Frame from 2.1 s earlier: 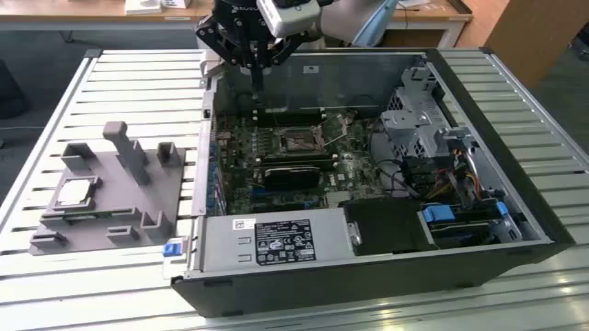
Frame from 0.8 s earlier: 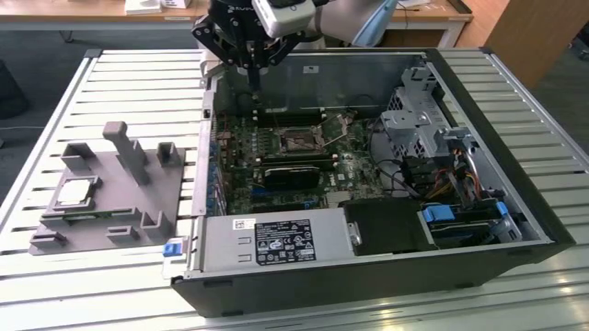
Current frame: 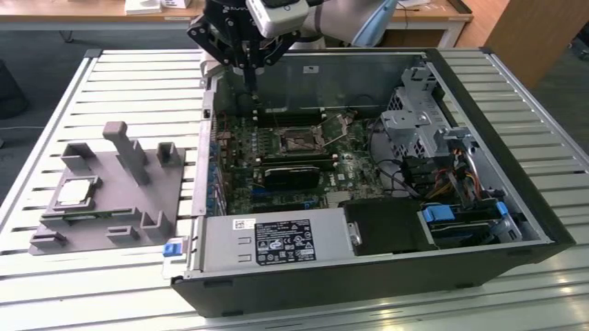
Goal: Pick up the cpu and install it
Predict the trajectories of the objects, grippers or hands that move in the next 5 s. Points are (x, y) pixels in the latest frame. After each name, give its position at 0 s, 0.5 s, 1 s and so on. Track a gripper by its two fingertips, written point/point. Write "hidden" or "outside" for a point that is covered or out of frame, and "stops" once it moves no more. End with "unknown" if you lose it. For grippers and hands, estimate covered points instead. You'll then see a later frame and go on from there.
gripper: (253, 100)/(252, 100) (251, 100)/(251, 100) (250, 100)/(250, 100) (248, 100)/(247, 100) (245, 100)/(245, 100) (243, 100)/(243, 100) (241, 100)/(240, 100) (239, 101)/(238, 101) (236, 101)/(236, 101) stops

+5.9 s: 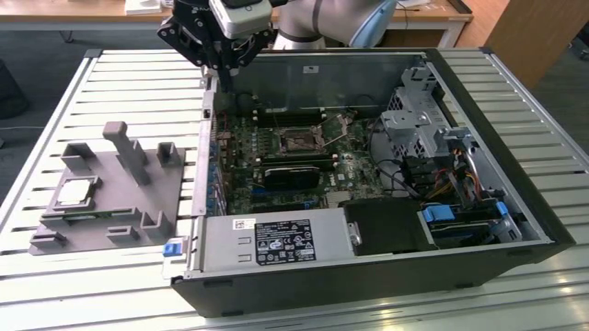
gripper: (230, 101)/(229, 101) (228, 101)/(228, 101) (227, 101)/(226, 101) (225, 101)/(225, 101) (224, 101)/(223, 102) (222, 102)/(222, 102) (221, 102)/(220, 102) (219, 102)/(219, 102) stops

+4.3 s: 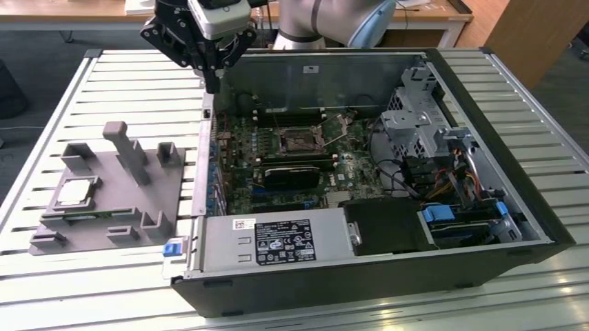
gripper: (217, 102)/(216, 102) (216, 102)/(215, 102) (214, 102)/(214, 102) (213, 102)/(212, 102) (211, 102)/(211, 102) (210, 103)/(210, 103) (209, 103)/(208, 103) stops

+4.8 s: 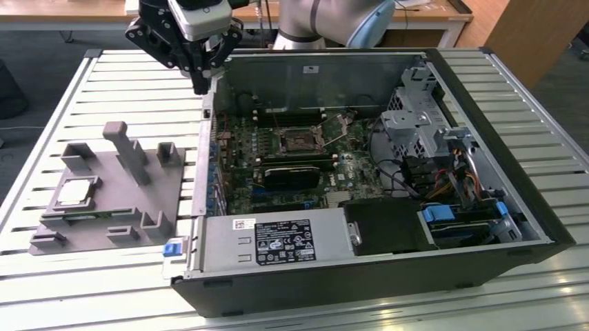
gripper: (205, 103)/(205, 103) (204, 103)/(204, 103) (203, 103)/(203, 103) (203, 103)/(202, 103) (202, 103)/(201, 103) (199, 104)/(199, 104) (196, 104)/(195, 104) (193, 104)/(192, 104) (190, 104)/(190, 104) (187, 105)/(187, 105) (185, 105)/(185, 105)

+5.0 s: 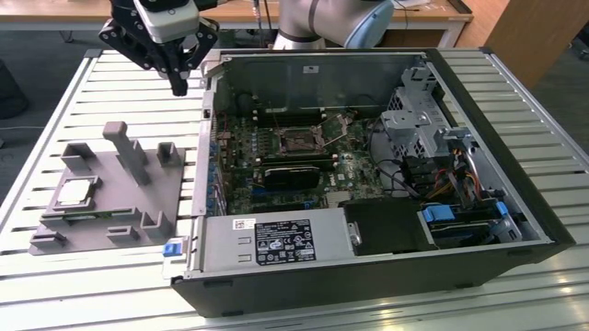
gripper: (185, 105)/(185, 105) (183, 105)/(183, 105) (181, 105)/(180, 105) (179, 105)/(178, 105) (177, 105)/(177, 105) (175, 106)/(175, 106) (173, 106)/(173, 106) (172, 106)/(171, 106) (170, 106)/(169, 106) stops

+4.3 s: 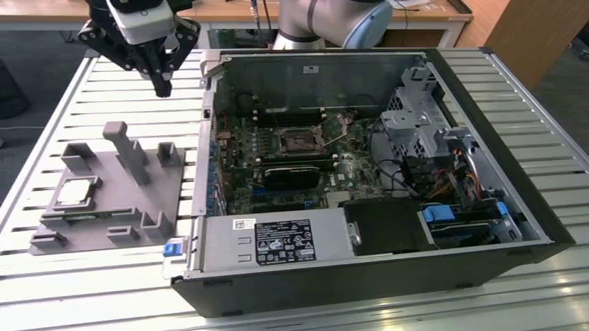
gripper: (169, 106)/(168, 106) (167, 106)/(167, 106) (166, 106)/(166, 106) (164, 106)/(164, 106) (162, 107)/(161, 107) (159, 107)/(158, 107) (154, 107)/(154, 107) (151, 107)/(150, 107) (147, 108)/(147, 108) (144, 108)/(144, 108) (141, 108)/(141, 108)

